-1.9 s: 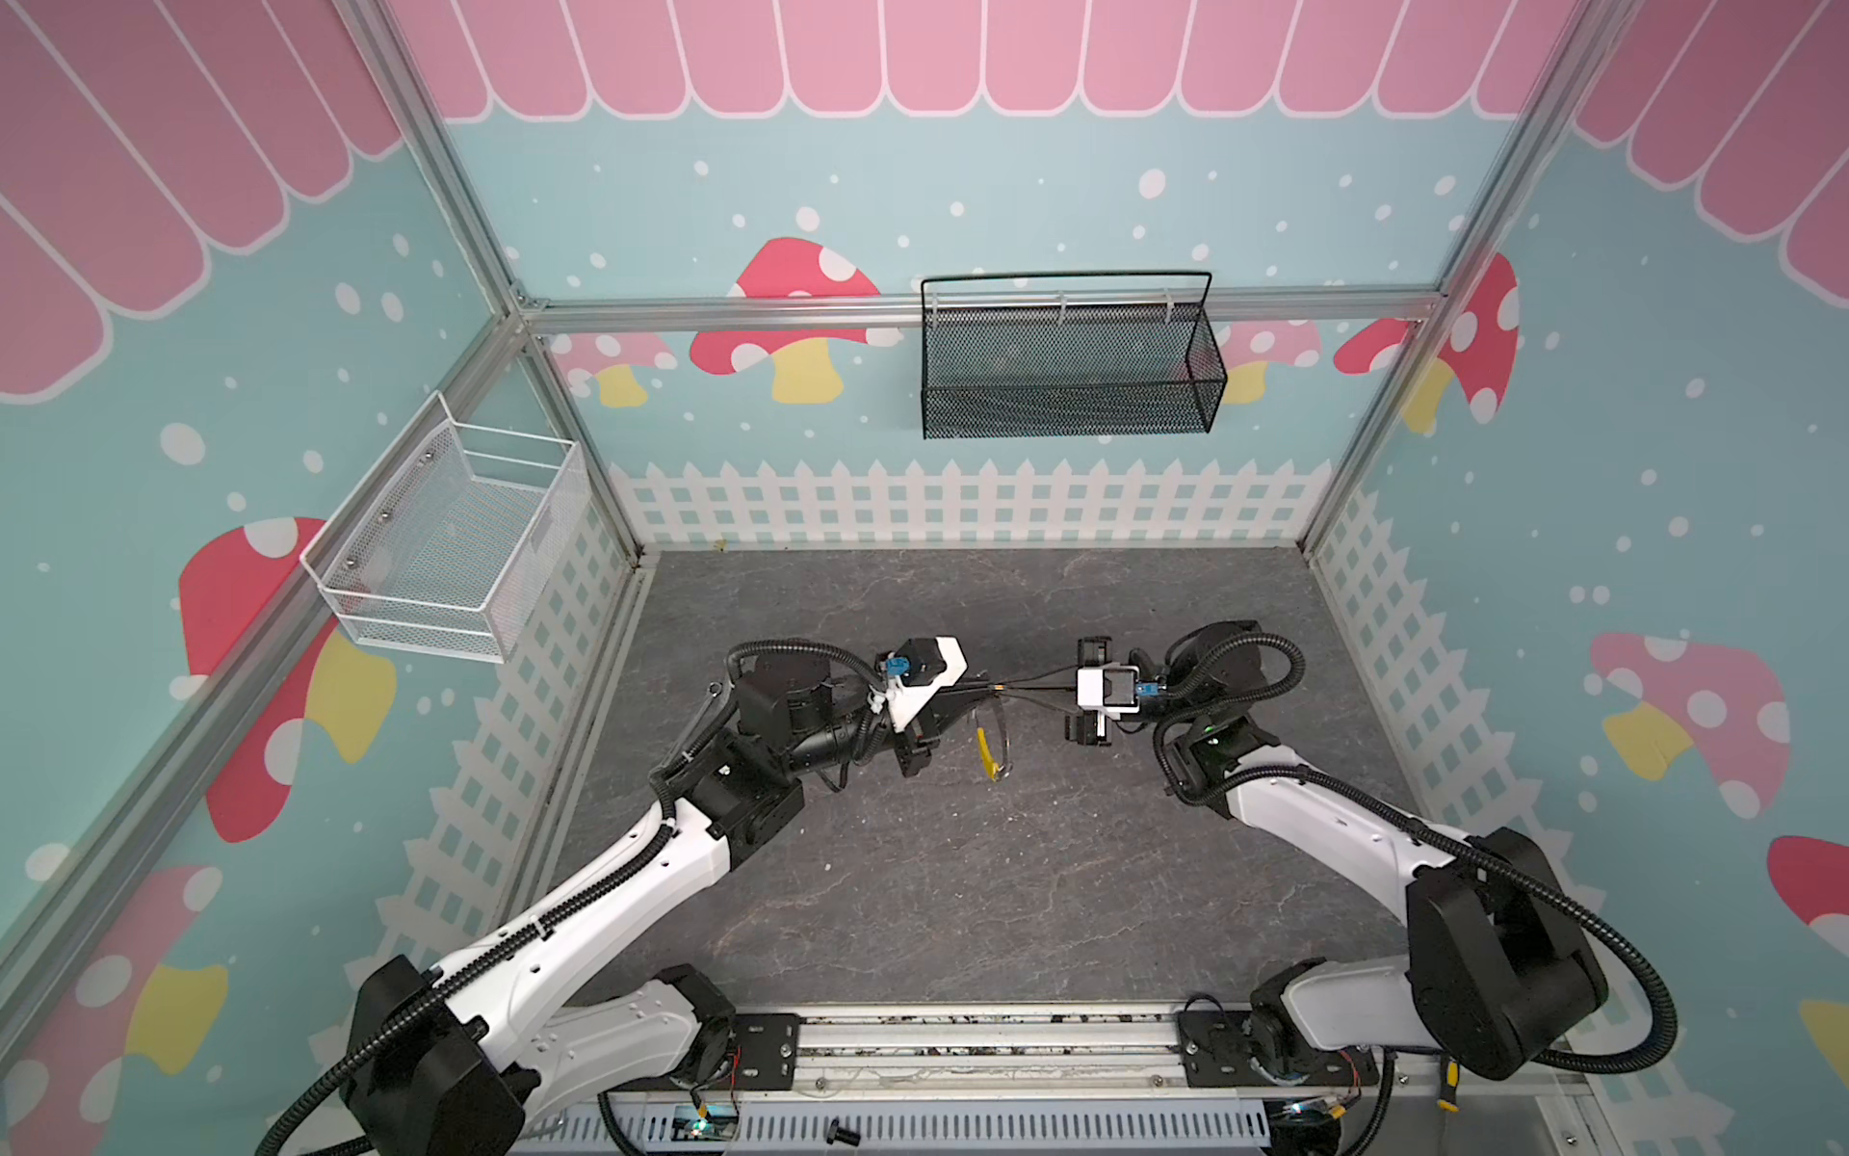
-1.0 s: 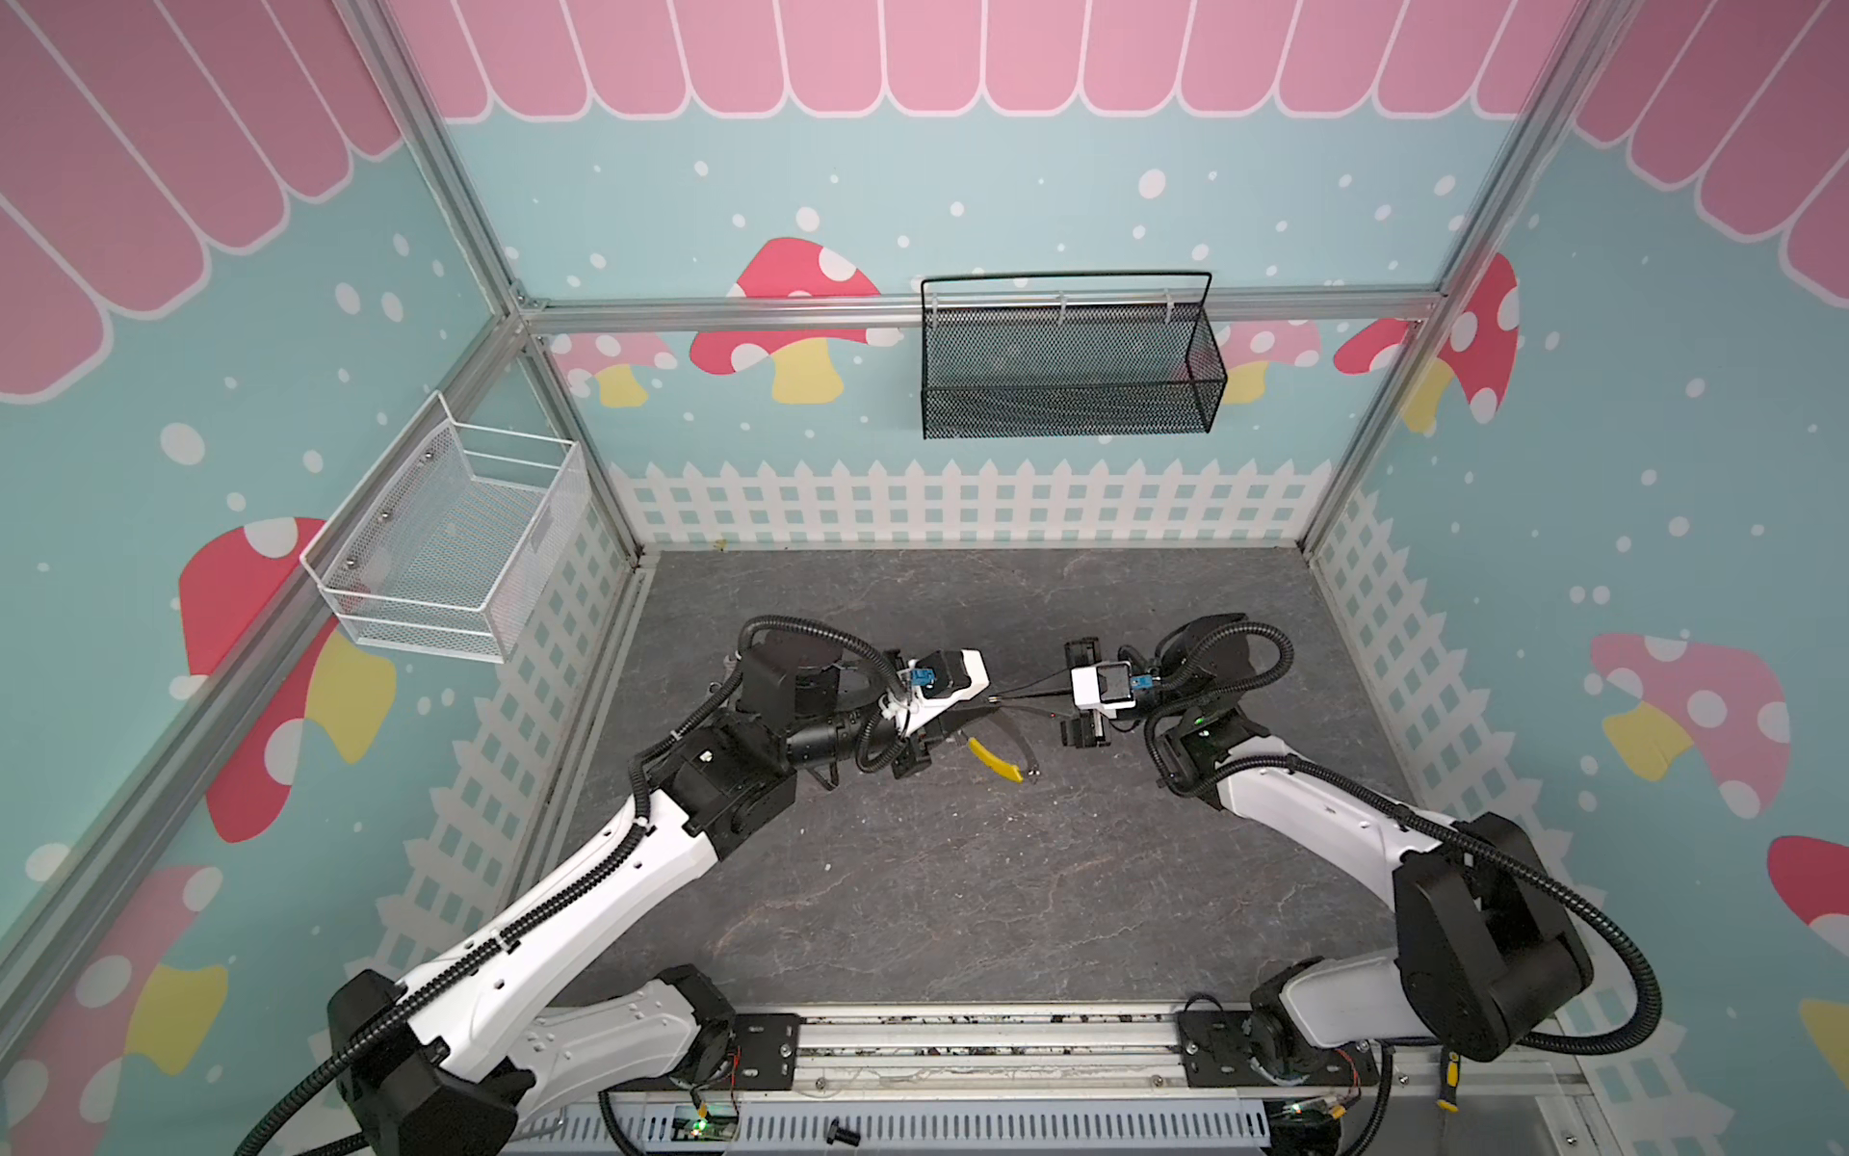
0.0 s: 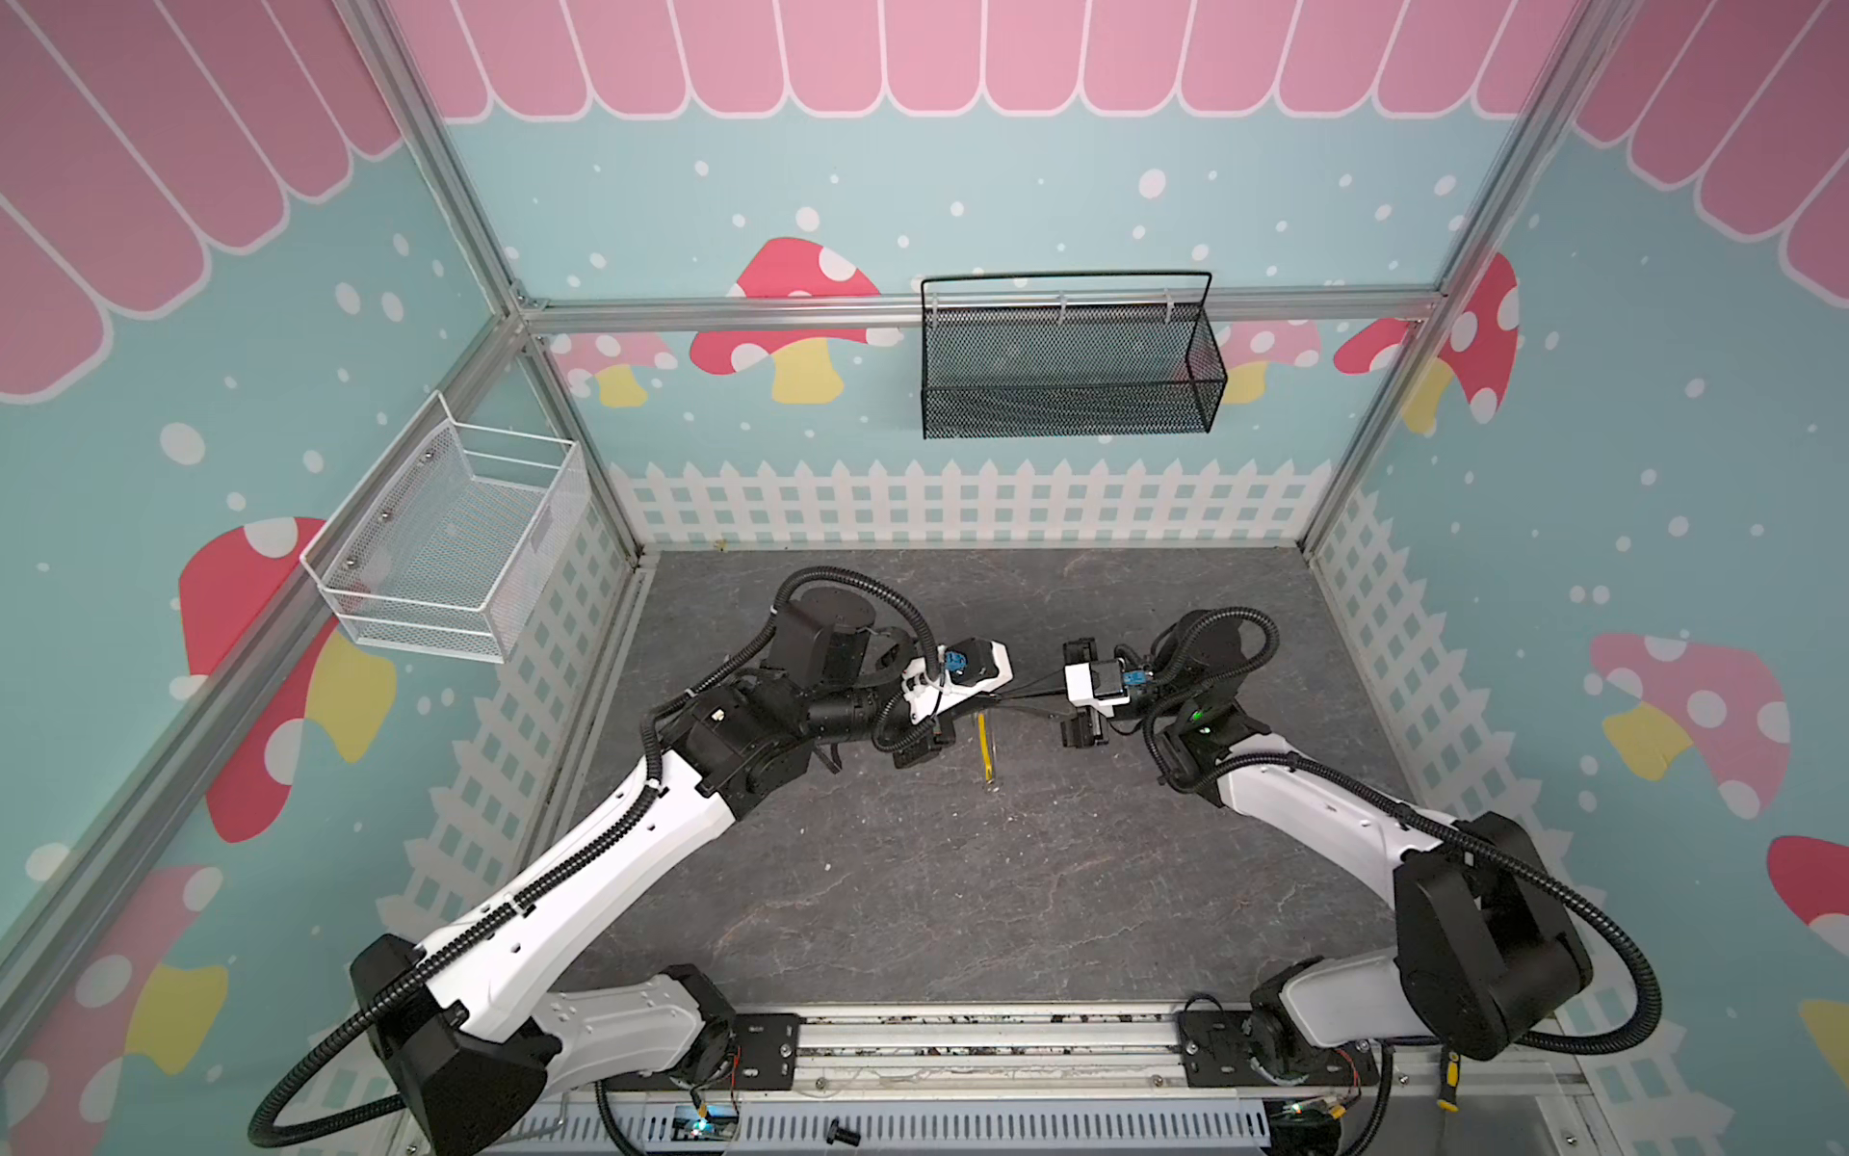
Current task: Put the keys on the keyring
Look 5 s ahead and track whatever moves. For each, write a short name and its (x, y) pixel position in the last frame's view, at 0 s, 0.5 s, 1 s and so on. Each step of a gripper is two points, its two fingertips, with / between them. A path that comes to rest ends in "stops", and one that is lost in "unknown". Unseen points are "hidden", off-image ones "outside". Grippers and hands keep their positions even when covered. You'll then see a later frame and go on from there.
large keyring with yellow sleeve: (985, 746) (982, 748) (977, 751) (995, 733) (1016, 741) (1028, 751) (1030, 758) (1019, 760) (1017, 761) (1034, 758) (1034, 754)
robot's left gripper: (994, 696)/(995, 700) (997, 698)/(997, 699) (985, 707)/(985, 707) (982, 688)/(982, 688) (1006, 701)/(1007, 701) (1033, 720)/(1034, 720) (1028, 727)/(1029, 726) stops
robot's right gripper: (993, 704)/(993, 704) (996, 709)/(994, 691) (1023, 688)/(1032, 650) (1018, 734)/(1029, 704) (1022, 777)/(1031, 751) (1031, 760)/(1038, 743) (1034, 745)/(1040, 733) (1029, 736)/(1035, 723) (1030, 760)/(1035, 750) stops

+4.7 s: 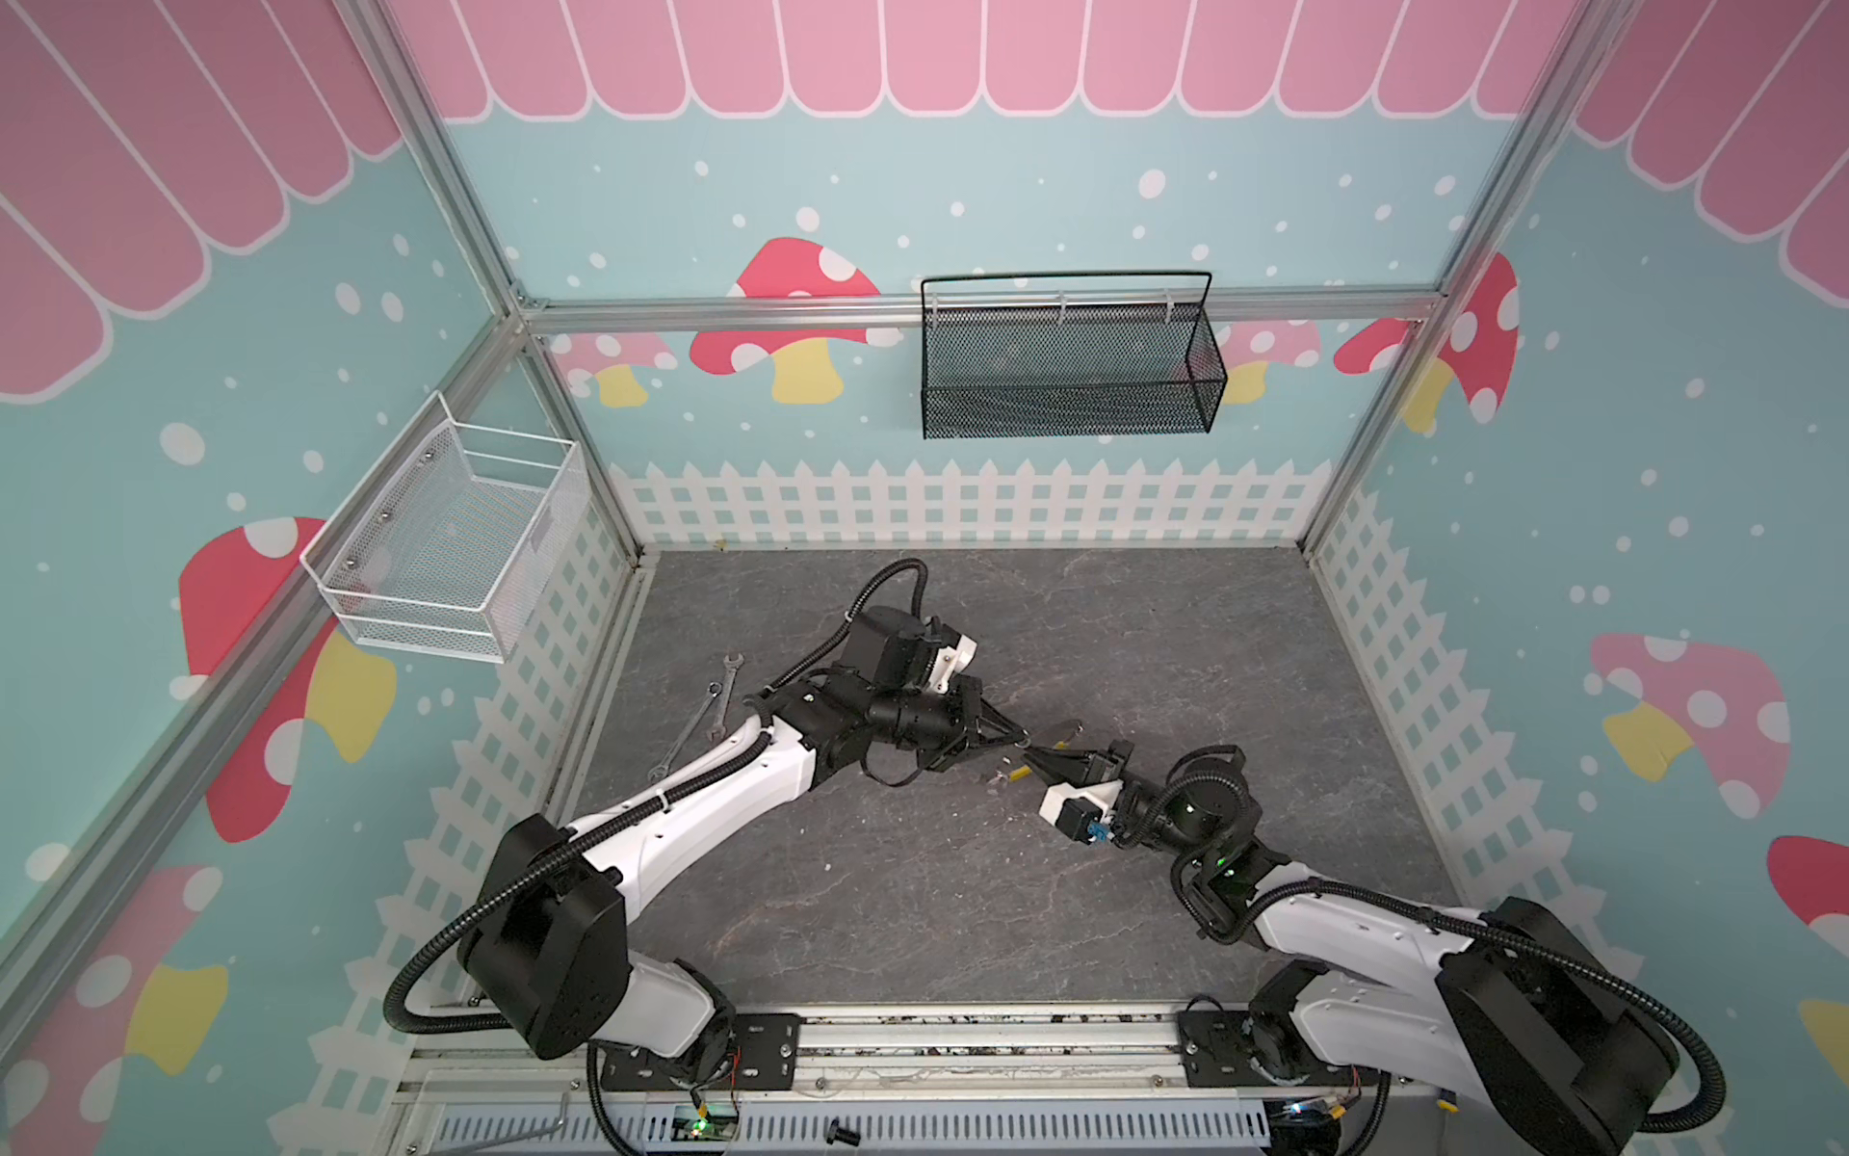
robot's left gripper: (1021, 736)/(1021, 736) (1021, 736)/(1022, 736) (1024, 739)/(1025, 739) (1026, 738)/(1026, 737) (1023, 739)/(1035, 728) (962, 680)/(987, 684) (960, 710)/(971, 731) (987, 706)/(992, 726) (1002, 719)/(1006, 742) (1007, 717)/(1010, 736) (1014, 730)/(1014, 734)

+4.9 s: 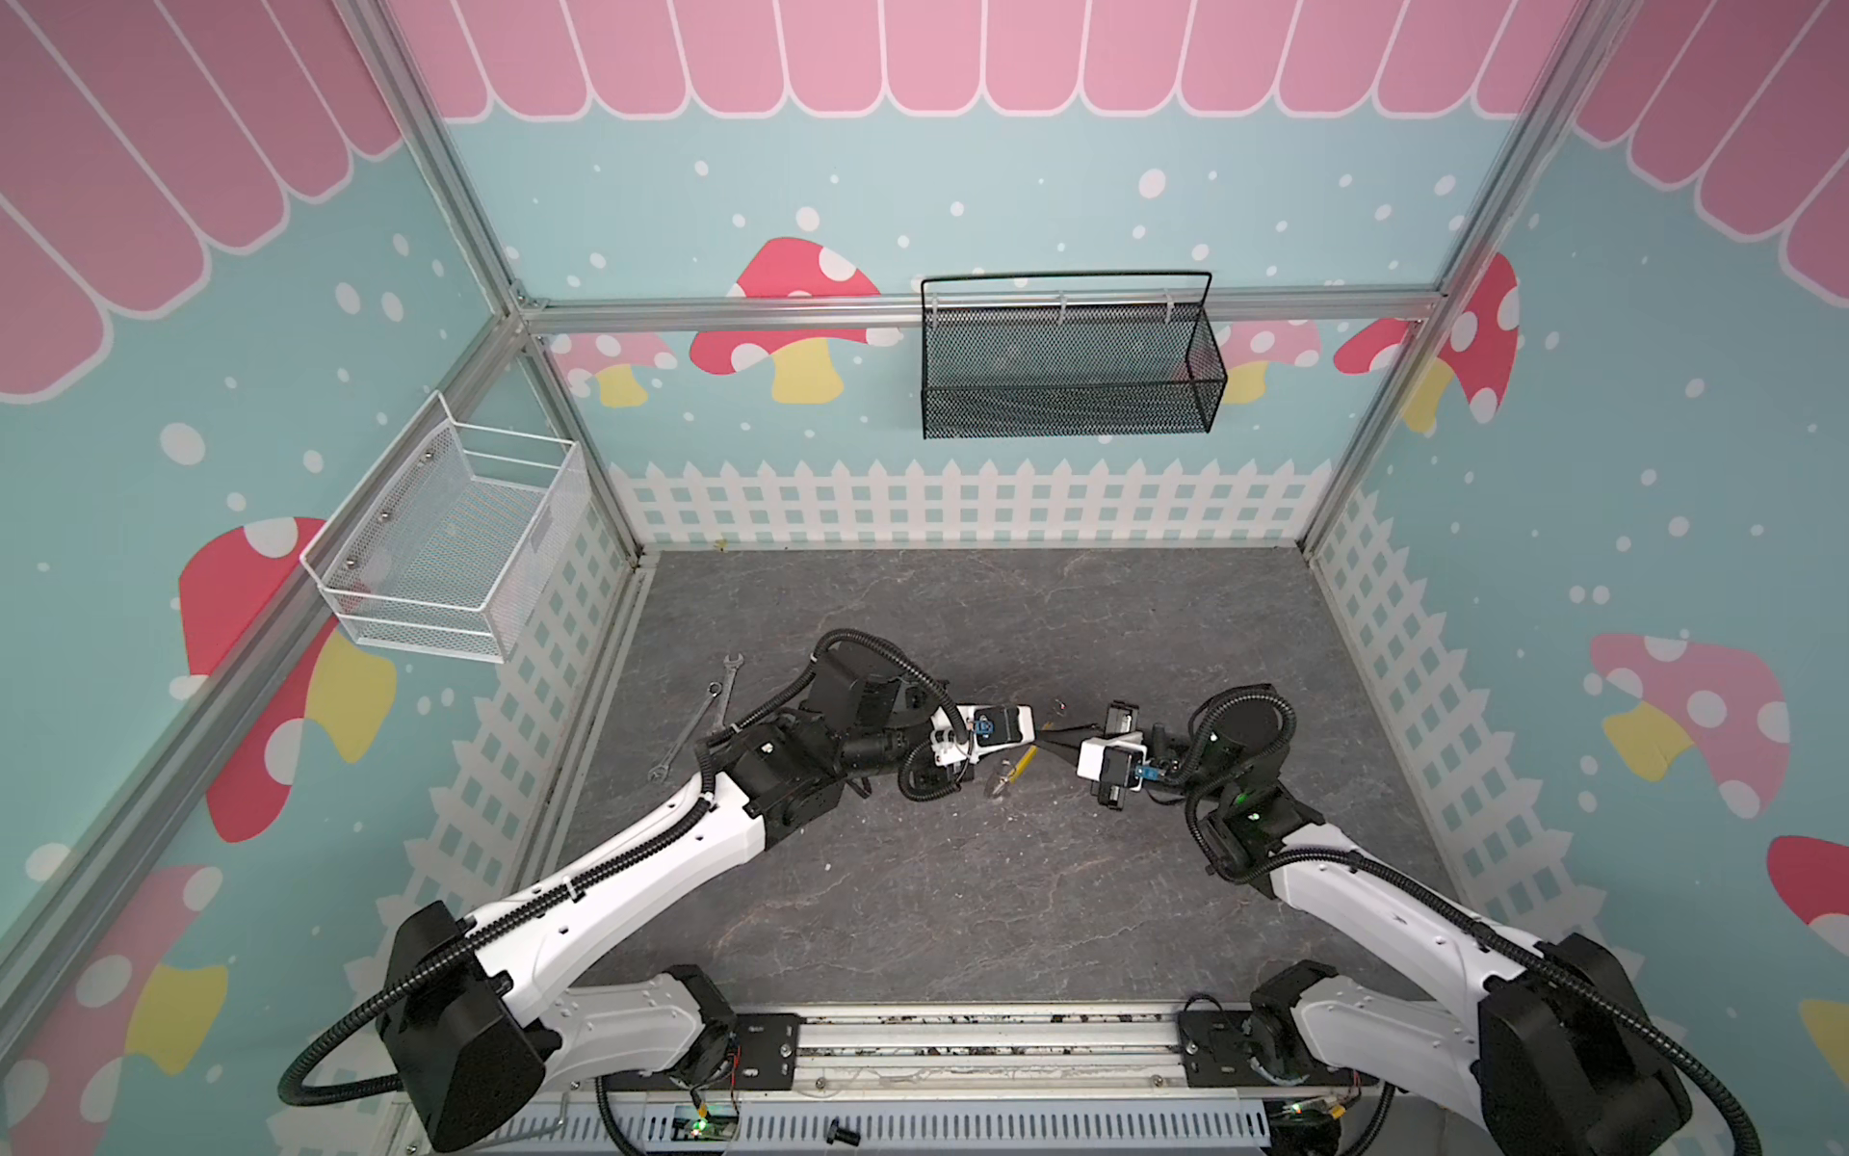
robot's left gripper: (1013, 726)/(1014, 737) (1015, 731)/(1015, 732) (1019, 736)/(1019, 739) (987, 694)/(995, 717) (996, 693)/(1009, 715) (1016, 699)/(1028, 722) (925, 661)/(947, 677) (815, 715)/(839, 707) (830, 724)/(848, 717) stops

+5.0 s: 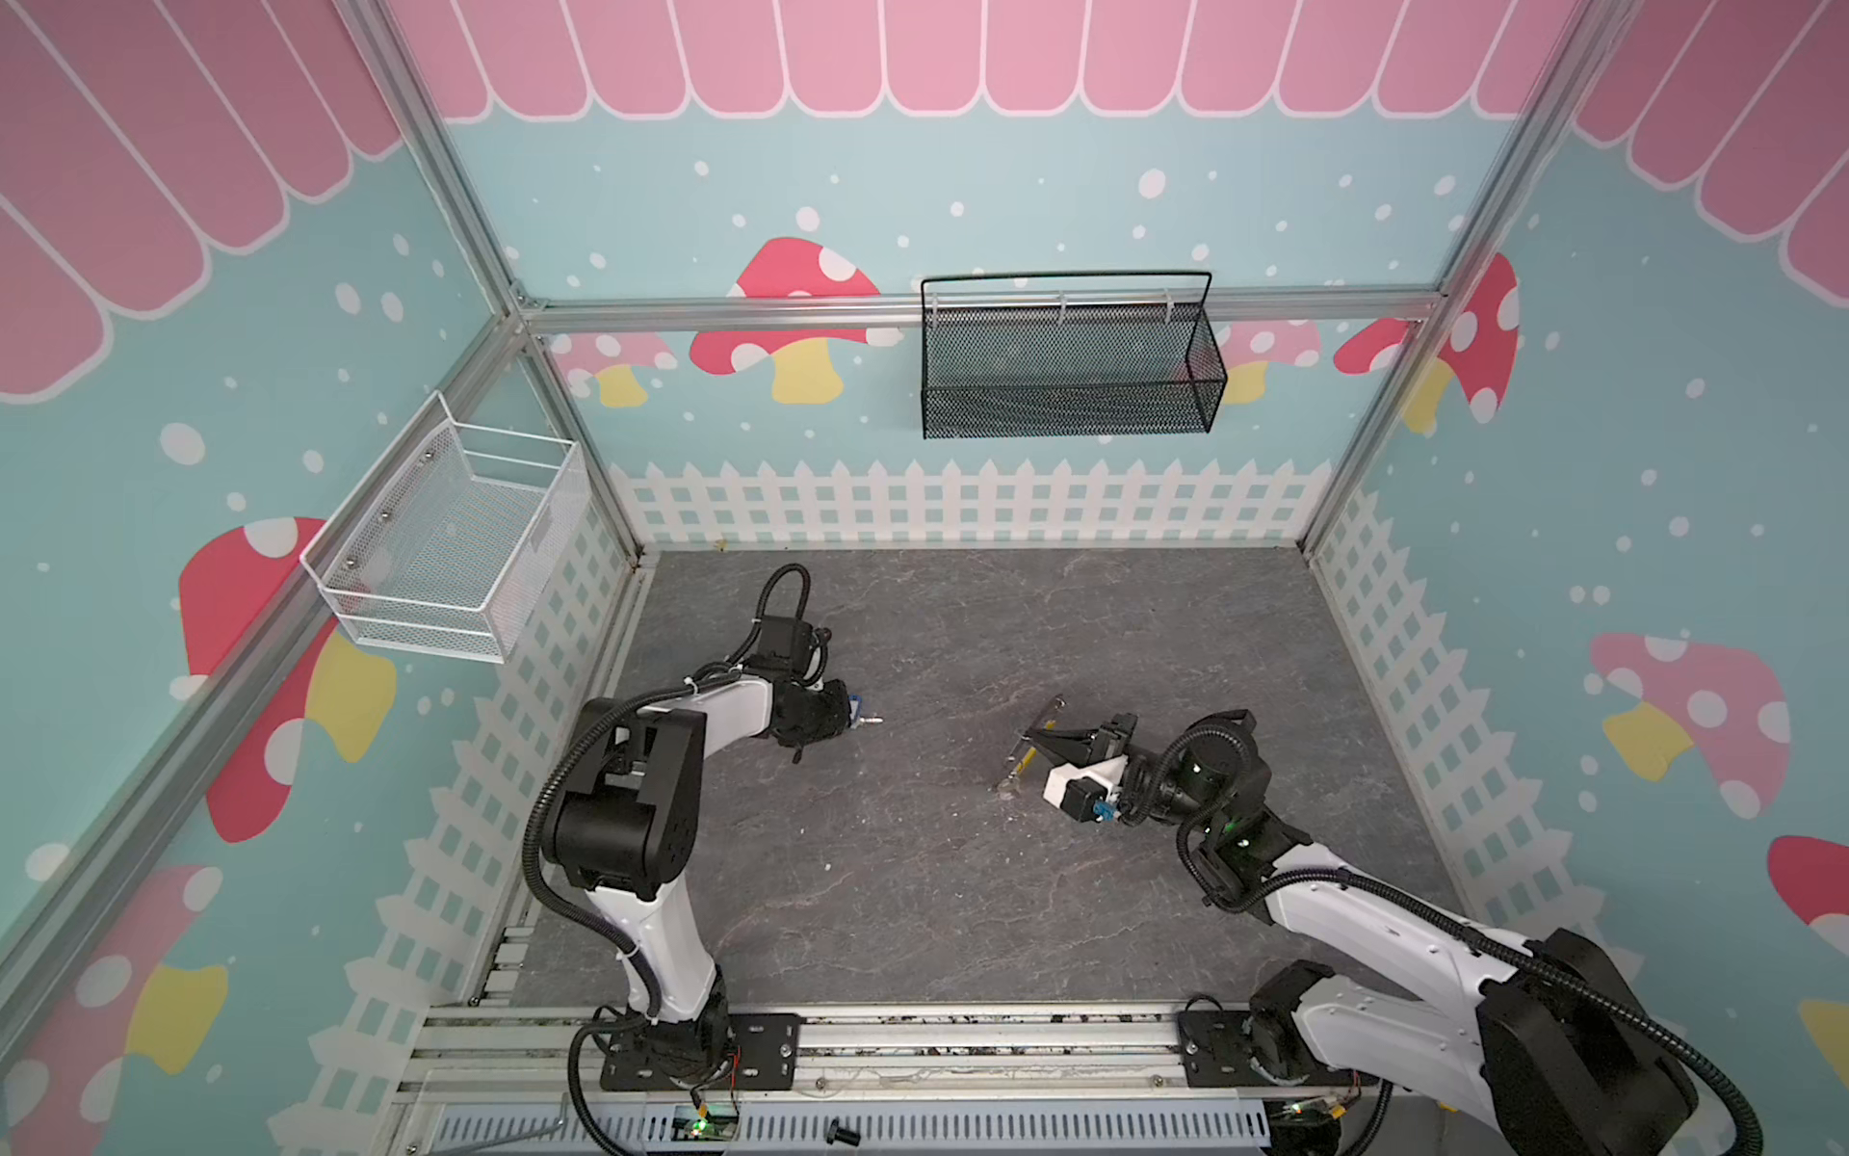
blue-headed key: (861, 714) (861, 714) (864, 717) (867, 717) (867, 717) hidden (924, 720) (970, 714) (990, 740) stops
robot's left gripper: (843, 722)/(847, 721) (841, 723)/(853, 720) (845, 724)/(851, 722) (847, 726)/(852, 724) (850, 730)/(851, 730) (878, 710)/(879, 710) (919, 712)/(920, 713) (964, 698)/(965, 699) (992, 733)/(992, 734) (1003, 724)/(1003, 725) (1007, 723)/(1007, 724)

